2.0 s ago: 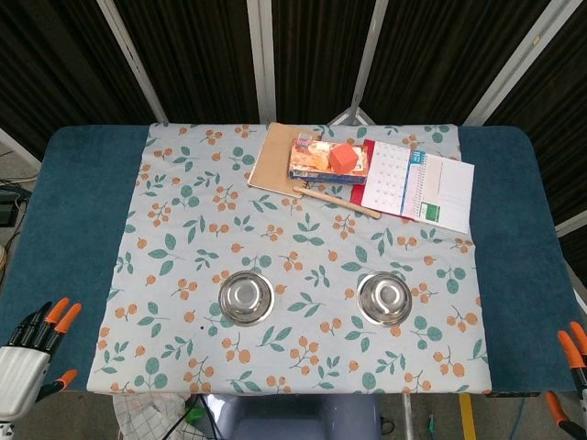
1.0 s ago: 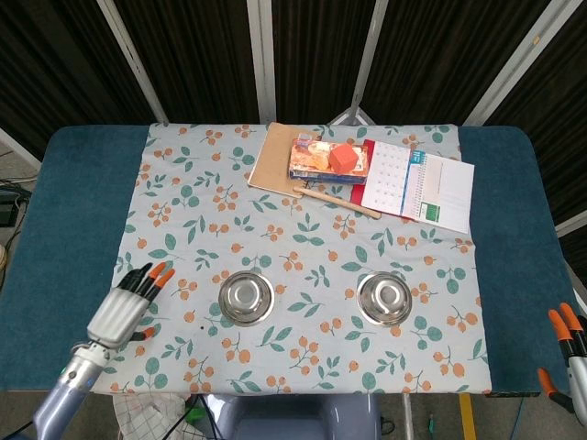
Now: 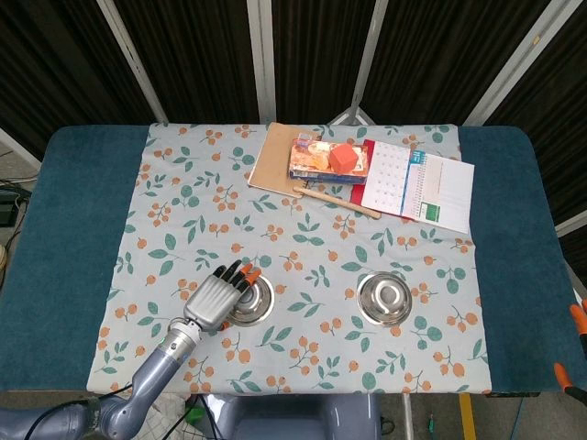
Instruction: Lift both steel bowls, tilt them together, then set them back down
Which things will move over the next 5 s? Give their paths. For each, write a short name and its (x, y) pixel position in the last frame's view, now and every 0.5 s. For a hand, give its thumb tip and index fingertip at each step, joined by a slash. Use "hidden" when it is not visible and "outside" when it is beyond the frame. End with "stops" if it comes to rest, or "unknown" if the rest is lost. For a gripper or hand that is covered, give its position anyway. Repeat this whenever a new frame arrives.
steel bowl: (246, 298) (245, 298) (243, 299) (239, 293) (218, 282) (195, 272) (186, 267) (182, 267) (181, 268) (182, 269) (194, 266)
left robot hand: (229, 323)/(260, 270) (235, 323)/(269, 275) (235, 323)/(262, 280) (232, 318)/(257, 274) (210, 309)/(235, 262) (189, 300)/(211, 250) (182, 295)/(203, 245) (178, 295)/(199, 244) (176, 296)/(196, 245) (178, 296)/(199, 246) (190, 294)/(211, 245)
right robot hand: (557, 364)/(572, 306) (559, 365)/(575, 306) (559, 366)/(576, 307) (551, 362)/(565, 304) (479, 341)/(476, 285) (411, 327)/(401, 274) (386, 324)/(374, 274) (376, 324)/(365, 273) (379, 319)/(368, 271) (380, 319)/(371, 280) (387, 314)/(380, 270)

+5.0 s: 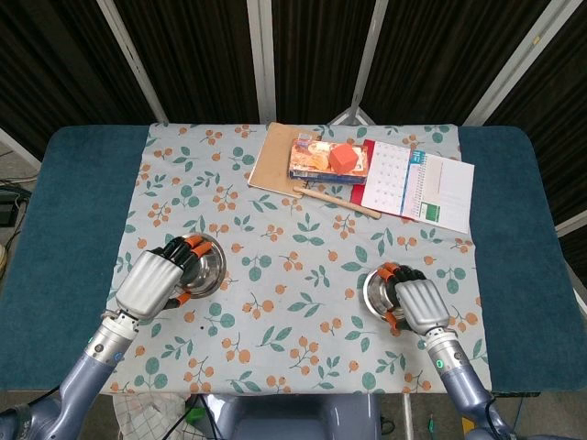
steel bowl: (194, 266) (215, 263) (220, 269) (242, 285) (274, 300) (291, 312) (293, 316) (295, 329) (290, 330) (282, 317) (281, 310)
steel bowl: (391, 293) (395, 269) (396, 247) (379, 265) (342, 285) (319, 292) (310, 304) (317, 294) (332, 281) (345, 278) (345, 292)
left robot hand: (190, 294)/(211, 245) (207, 293)/(227, 247) (211, 300)/(227, 258) (227, 314)/(247, 281) (253, 325)/(280, 300) (268, 335)/(299, 315) (270, 340)/(302, 323) (274, 350)/(304, 342) (271, 350)/(301, 347) (263, 339)/(293, 334) (263, 333)/(293, 327)
right robot hand: (387, 314)/(380, 270) (391, 290)/(393, 241) (405, 258)/(401, 217) (396, 272)/(380, 231) (356, 291)/(339, 250) (330, 301)/(315, 258) (320, 320)/(301, 270) (326, 305)/(311, 260) (341, 287)/(330, 248) (355, 282)/(344, 245) (357, 295)/(343, 256)

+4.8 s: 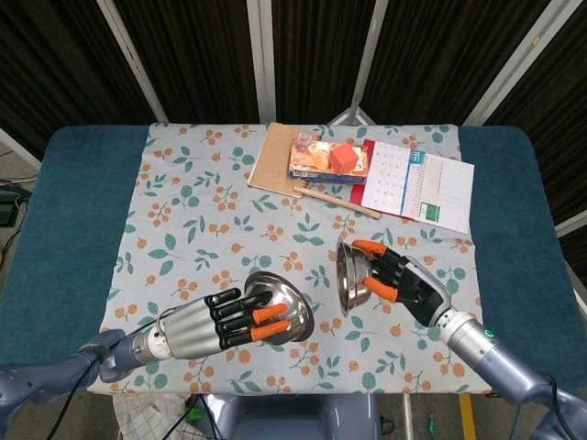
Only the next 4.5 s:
steel bowl: (278, 308) (286, 314) (293, 322) (291, 324) (275, 315) (246, 292) (228, 292) (214, 290) (223, 302) (222, 302)
steel bowl: (353, 277) (333, 314) (325, 331) (335, 319) (358, 300) (385, 289) (398, 305) (393, 313) (386, 324) (381, 329)
left robot hand: (260, 331)/(289, 324) (269, 337)/(299, 330) (275, 345)/(306, 341) (272, 346)/(302, 344) (257, 338)/(286, 333) (234, 321)/(260, 298) (220, 320)/(243, 290) (210, 315)/(230, 281) (225, 327)/(238, 268) (220, 322)/(227, 257)
right robot hand: (365, 280)/(353, 243) (345, 317)/(328, 276) (336, 334)/(316, 291) (349, 322)/(330, 281) (369, 306)/(351, 267) (386, 305)/(375, 263) (396, 325)/(384, 287) (389, 334)/(376, 296) (383, 344)/(368, 293) (375, 348)/(366, 295)

